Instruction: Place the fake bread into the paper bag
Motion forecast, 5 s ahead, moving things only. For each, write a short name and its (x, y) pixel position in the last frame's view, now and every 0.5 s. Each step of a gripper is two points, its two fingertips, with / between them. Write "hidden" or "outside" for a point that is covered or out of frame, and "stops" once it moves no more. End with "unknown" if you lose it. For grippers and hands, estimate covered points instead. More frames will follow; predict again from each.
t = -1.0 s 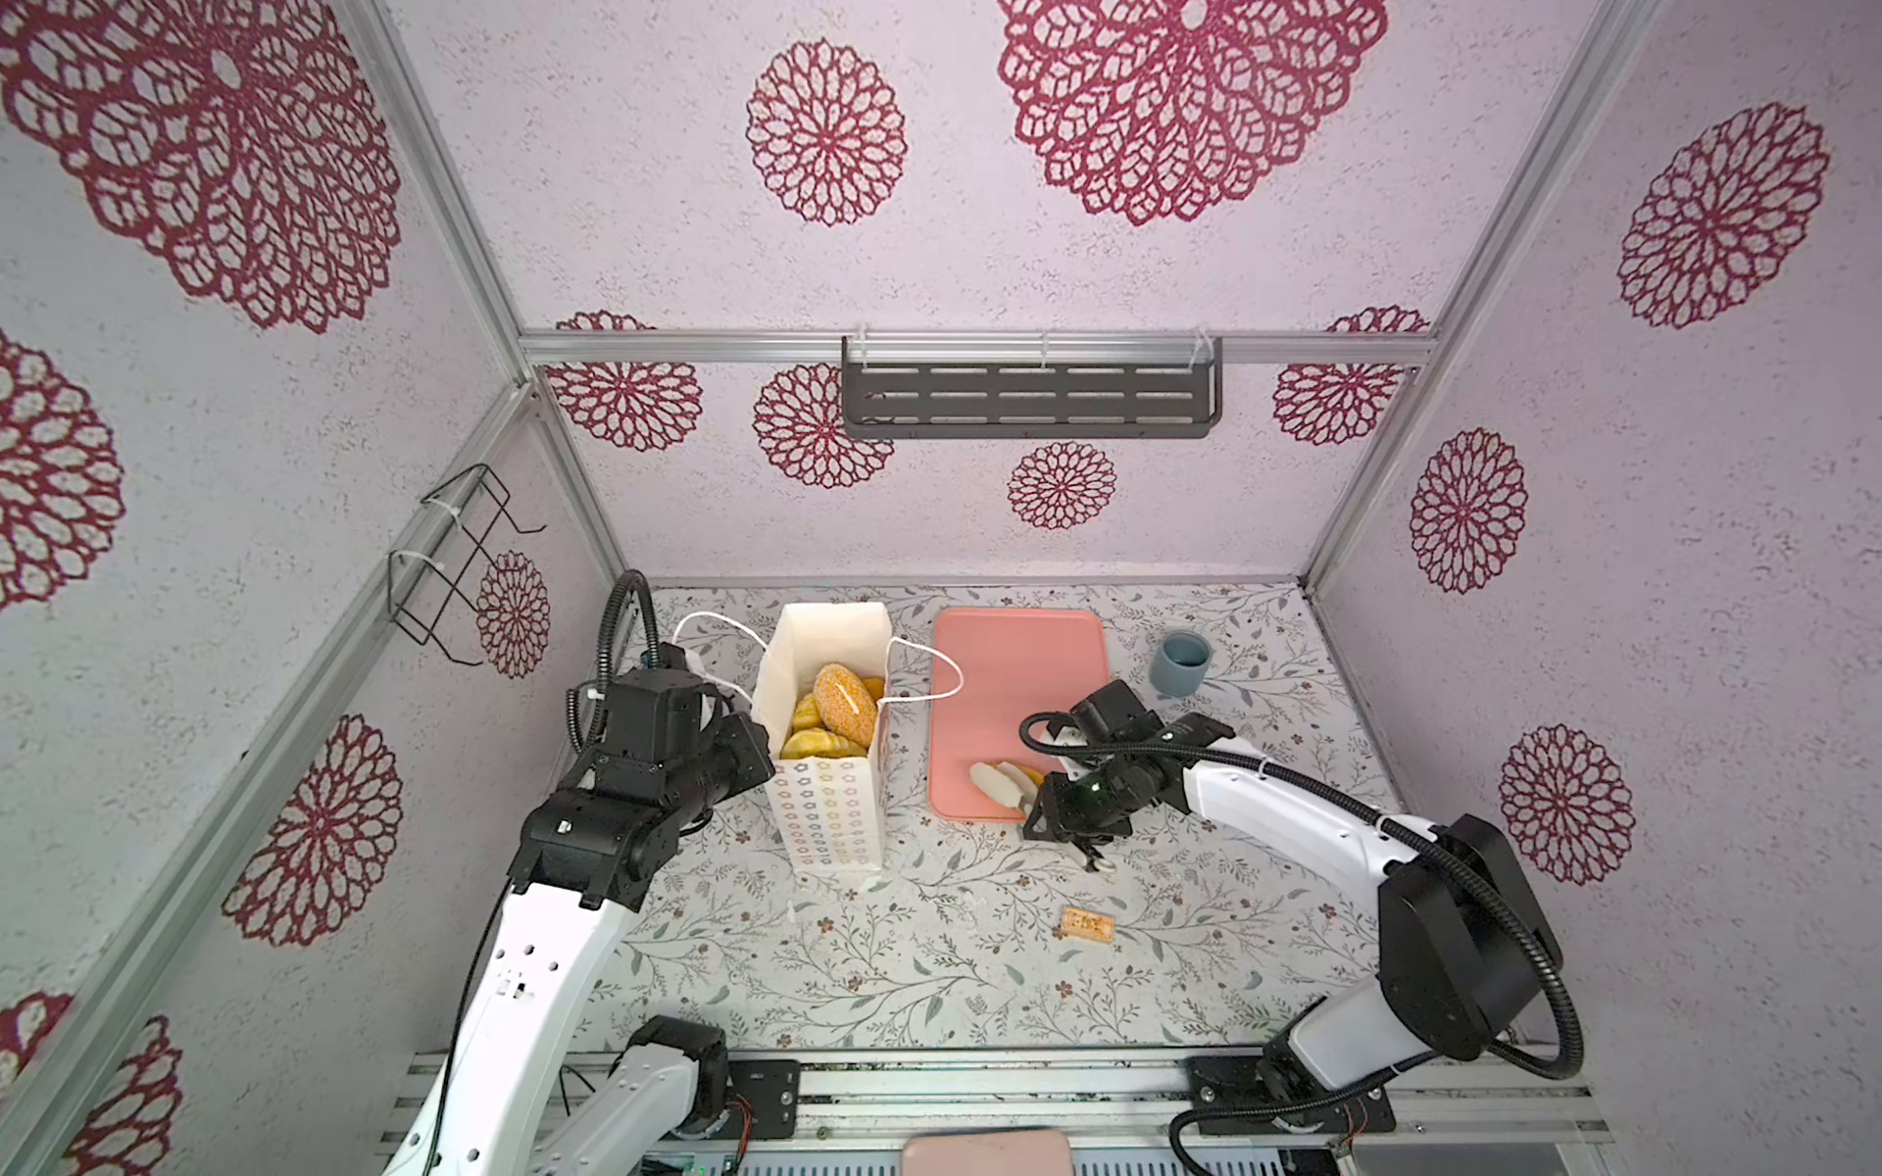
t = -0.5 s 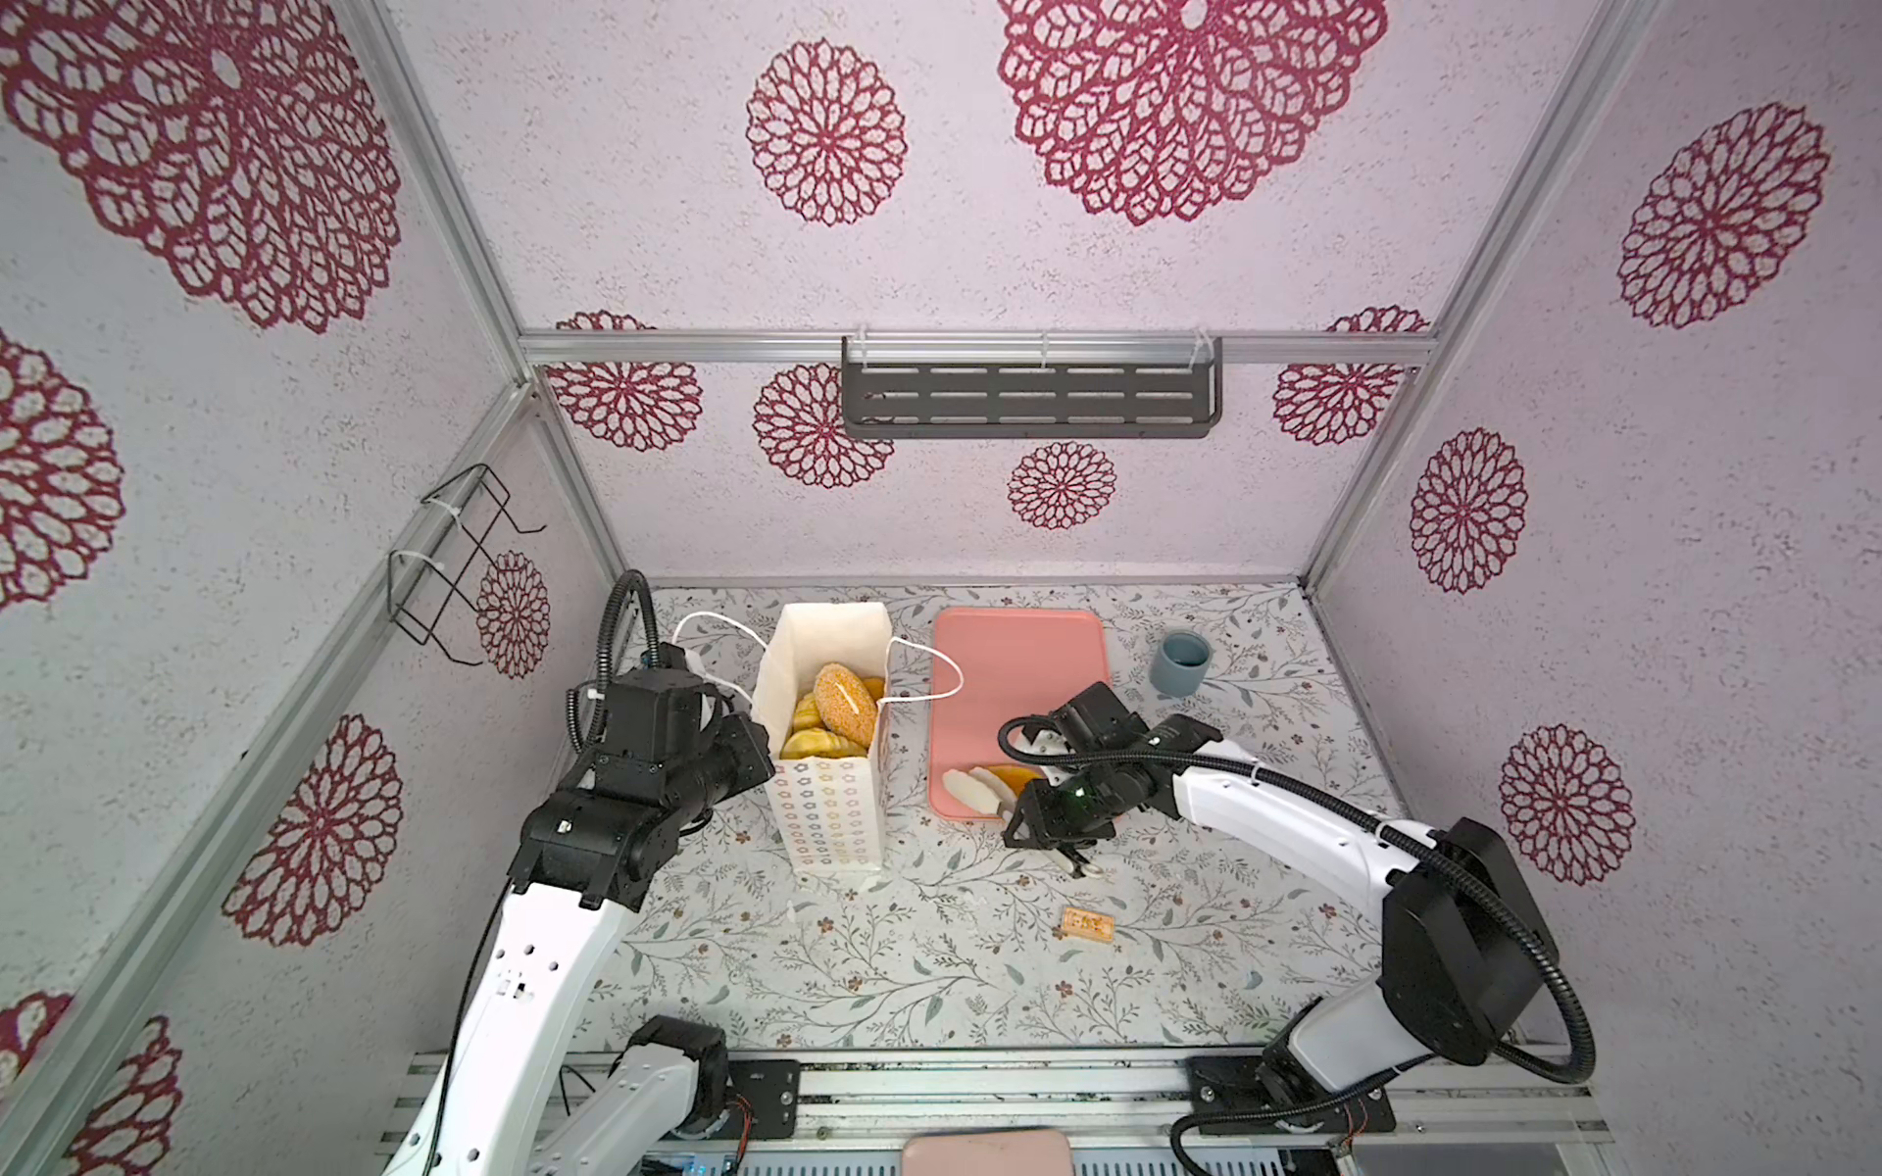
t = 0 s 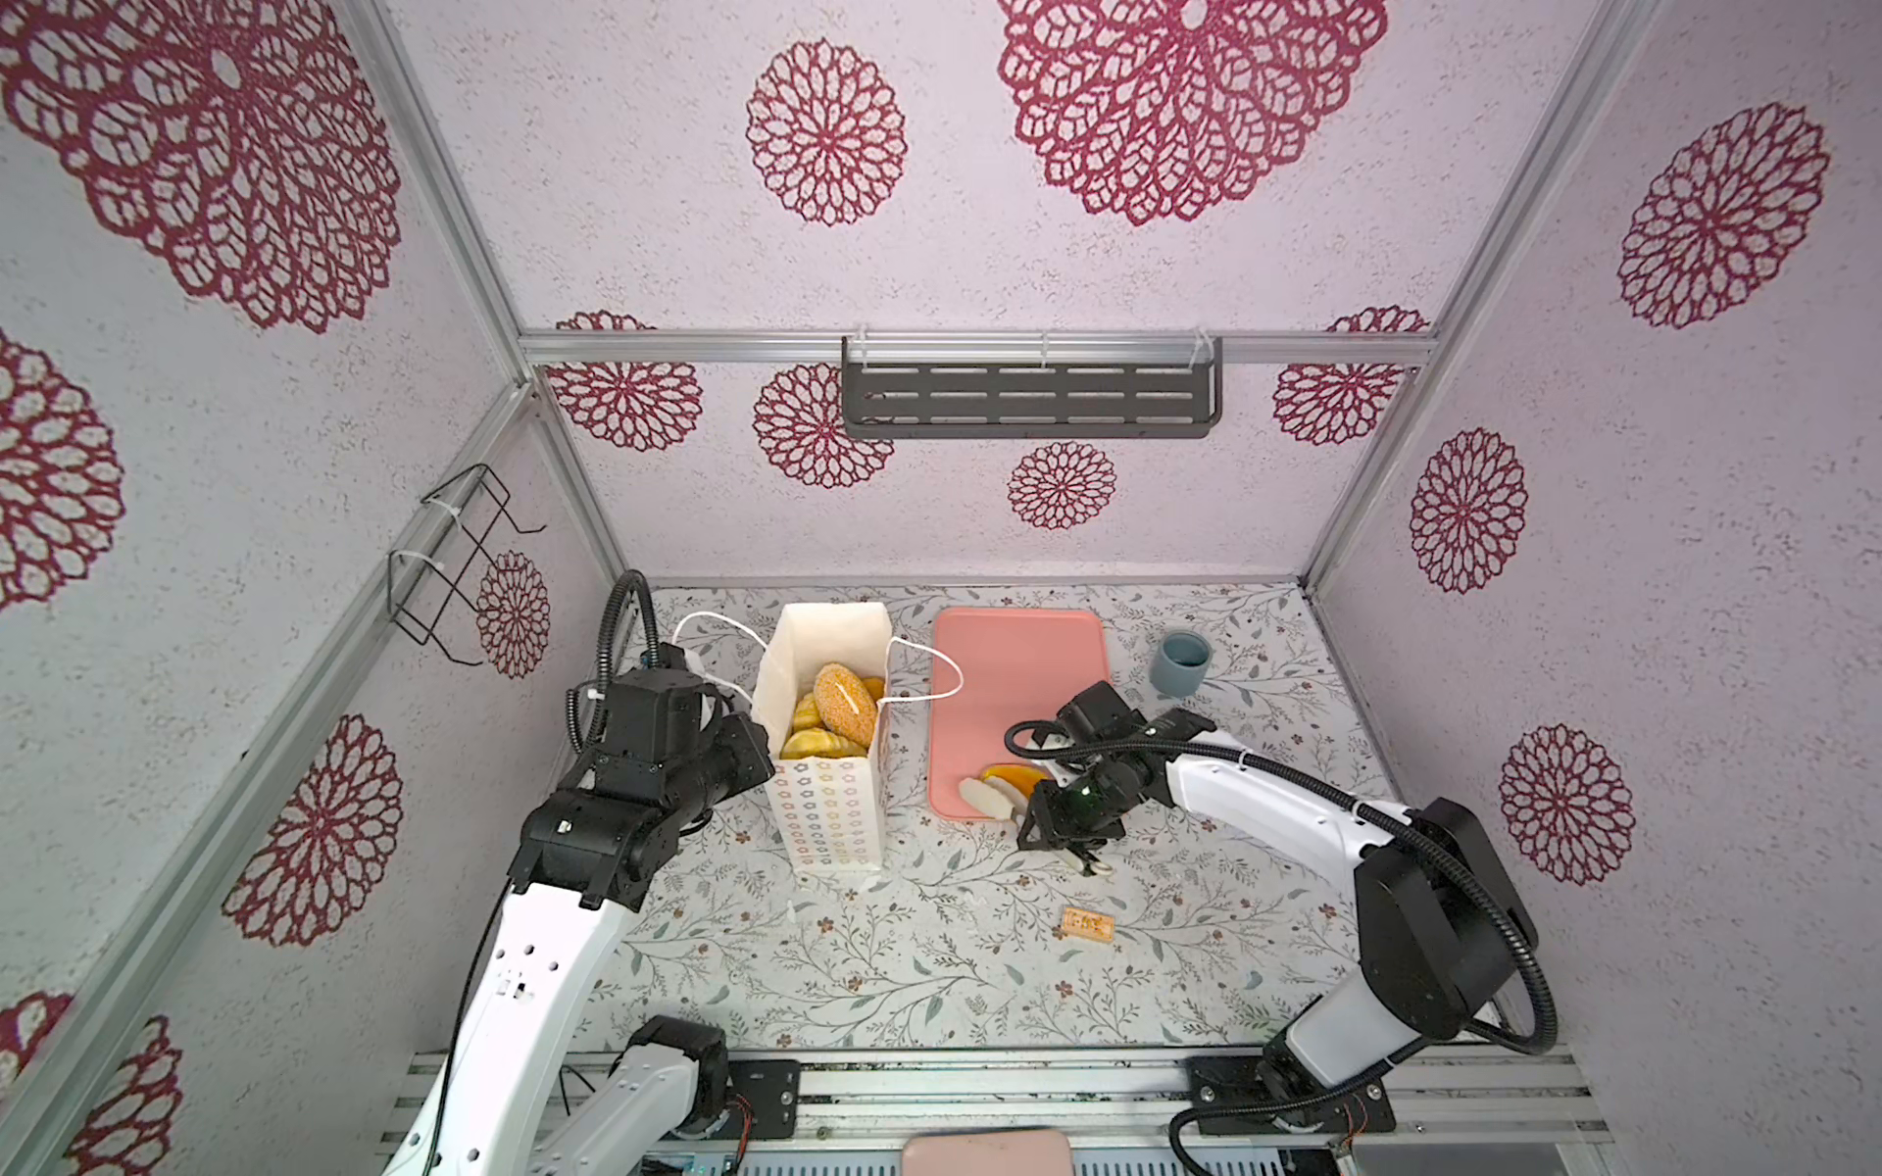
yellow-orange fake bread: (1017, 779) (1042, 791) (1053, 797) (1053, 795) (1053, 786) (1054, 771) (1039, 706) (941, 565) (853, 655) (835, 706) (835, 714)
metal tongs with white tips: (1029, 817) (1047, 795) (1076, 774) (1108, 794) (1090, 812) (1087, 811) (1079, 757) (1001, 641) (922, 688) (939, 683) (1145, 672)
robot's left gripper: (749, 740)/(764, 733) (749, 740)/(764, 733) (749, 740)/(765, 733) (751, 734)/(766, 727) (751, 734)/(767, 726) (749, 735)/(770, 725) (746, 737)/(773, 724) (751, 734)/(768, 727) (744, 737)/(763, 727) (733, 743)/(756, 732) (677, 735)/(721, 714)
robot's right gripper: (1021, 845)/(1042, 845) (1049, 827)/(1069, 829) (1074, 794)/(1097, 795) (1100, 821)/(1141, 819) (1090, 845)/(1134, 841) (1086, 845)/(1118, 841) (1089, 779)/(1112, 777) (968, 652)/(990, 647) (895, 714)/(927, 703) (900, 705)/(933, 693) (1124, 651)/(1159, 653)

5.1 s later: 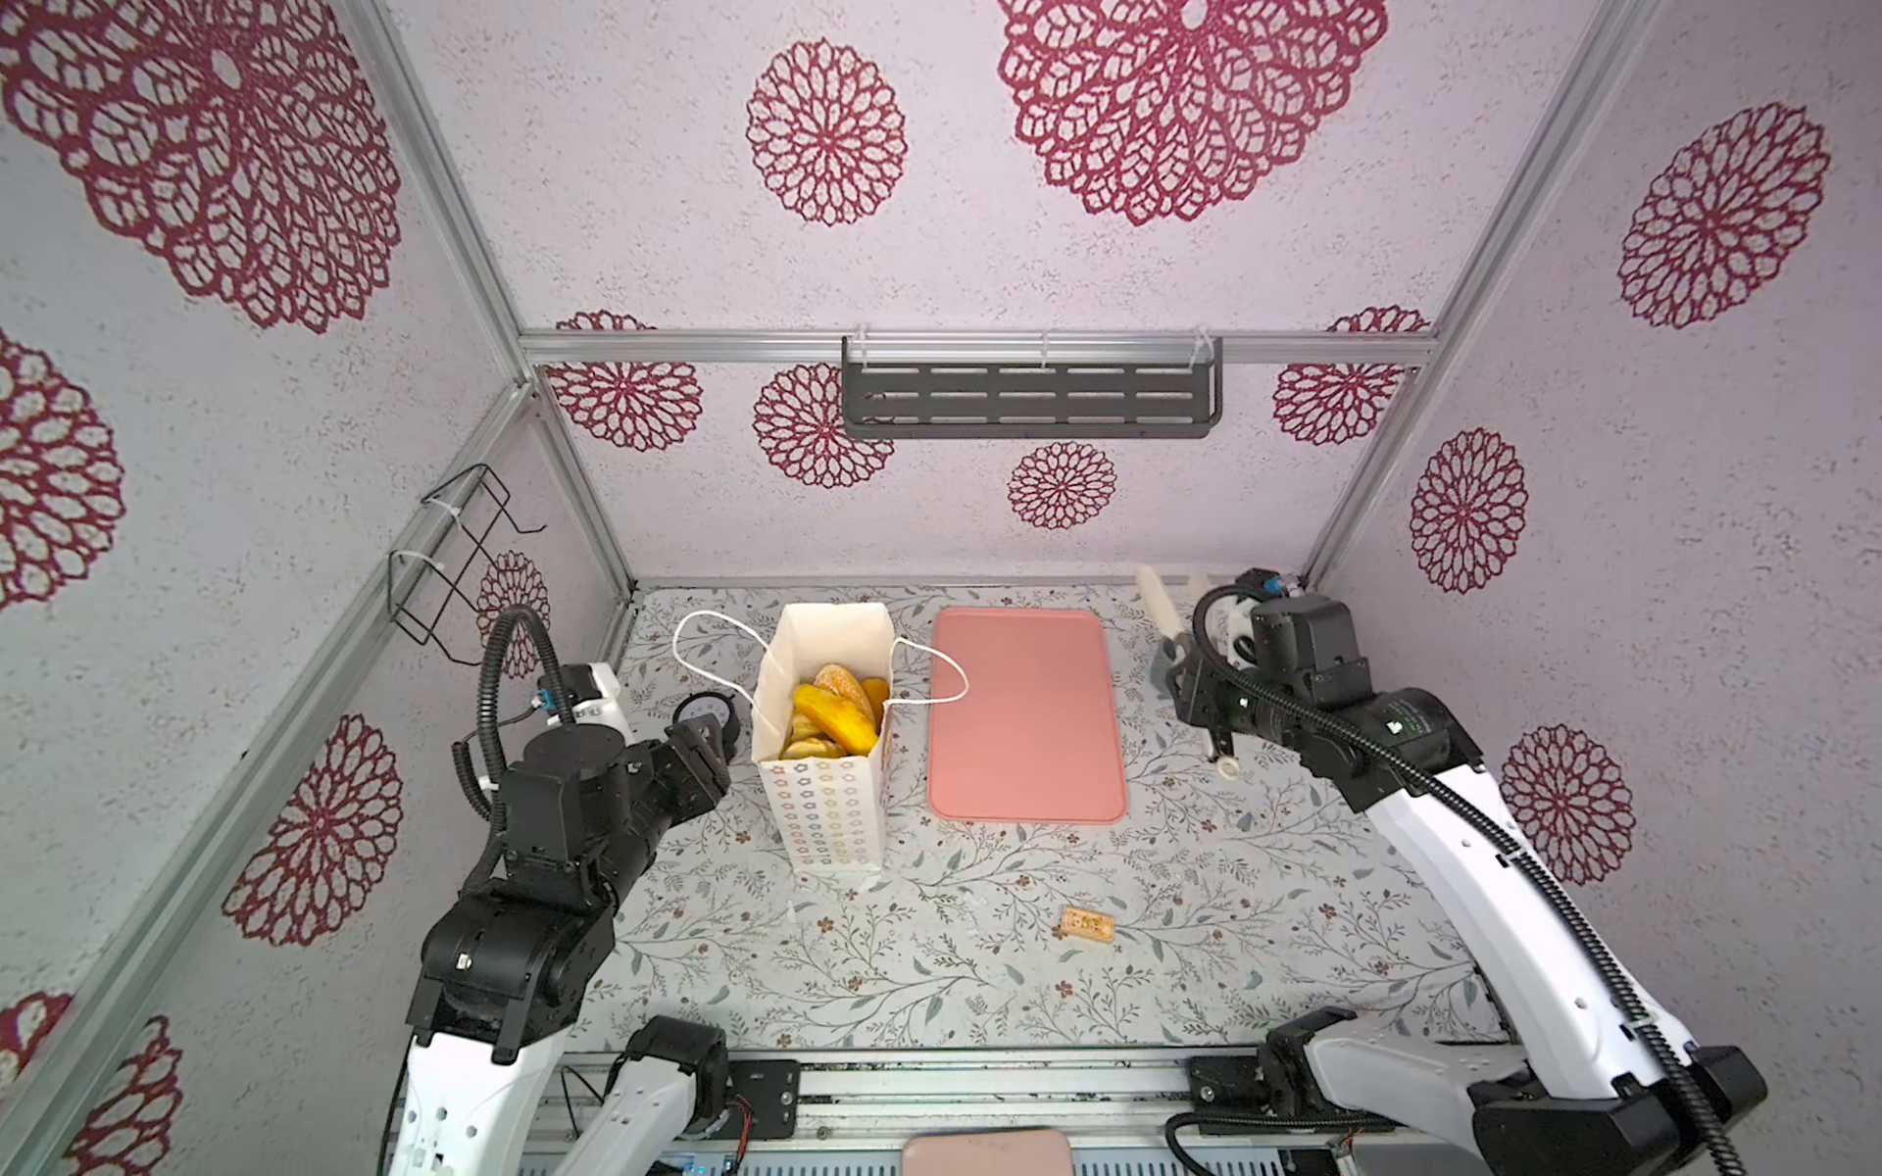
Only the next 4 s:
metal tongs with white tips: (1194, 670) (1207, 803) (1199, 807) (1194, 823) stops
robot's left gripper: (664, 744)/(716, 720) (636, 806)/(712, 755) (630, 804)/(700, 748) (589, 788)/(665, 735) (576, 774)/(658, 727) (600, 795)/(674, 755) (628, 766)/(701, 735) (623, 735)/(696, 706) (622, 744)/(694, 714)
robot's right gripper: (1167, 679)/(1202, 684) (1188, 824)/(1223, 834) (1185, 822)/(1240, 843) (1196, 792)/(1267, 821) (1275, 717)/(1351, 755) (1272, 771)/(1350, 806) (1248, 754)/(1325, 778) (1225, 737)/(1302, 753) (1227, 743)/(1303, 758)

